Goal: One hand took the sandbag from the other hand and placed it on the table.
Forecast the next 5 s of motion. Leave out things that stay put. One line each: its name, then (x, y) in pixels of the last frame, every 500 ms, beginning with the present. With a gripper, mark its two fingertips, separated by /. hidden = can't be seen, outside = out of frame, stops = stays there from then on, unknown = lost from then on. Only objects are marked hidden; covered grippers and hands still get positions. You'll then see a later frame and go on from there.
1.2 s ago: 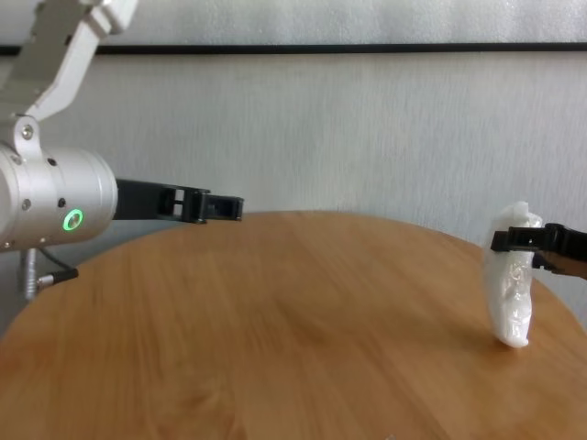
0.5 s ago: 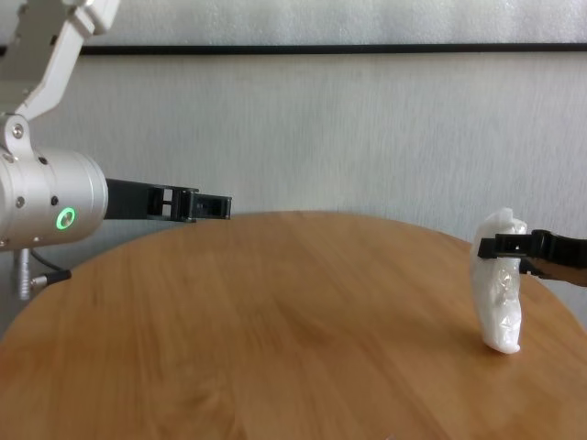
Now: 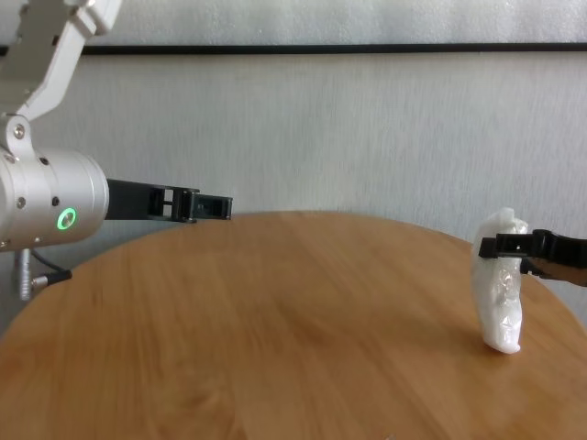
white sandbag: (499, 280) (462, 282) (426, 287) (391, 298) (357, 308) (347, 310) stops
robot's right gripper: (478, 246)/(502, 260) (474, 242)/(507, 263) (471, 239)/(512, 264) (468, 234)/(510, 260) (464, 229)/(505, 255) (456, 223)/(497, 245) (434, 210)/(476, 226) (408, 199)/(448, 213) (375, 194)/(416, 206) (345, 188)/(387, 200) (323, 185)/(366, 197)

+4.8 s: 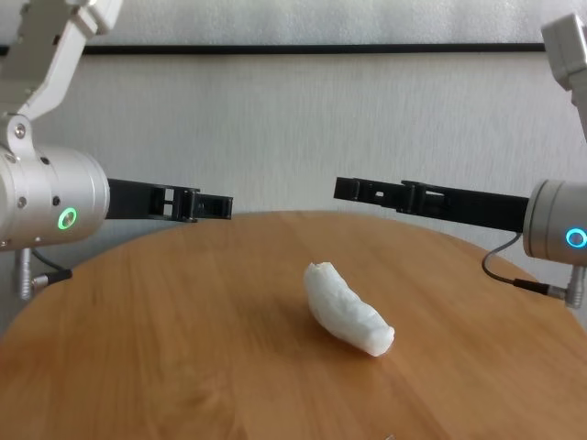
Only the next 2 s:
robot's right gripper: (332, 185)/(374, 197) (310, 187)/(353, 199) (293, 189)/(336, 201) (287, 189)/(331, 201) (287, 189)/(331, 201)

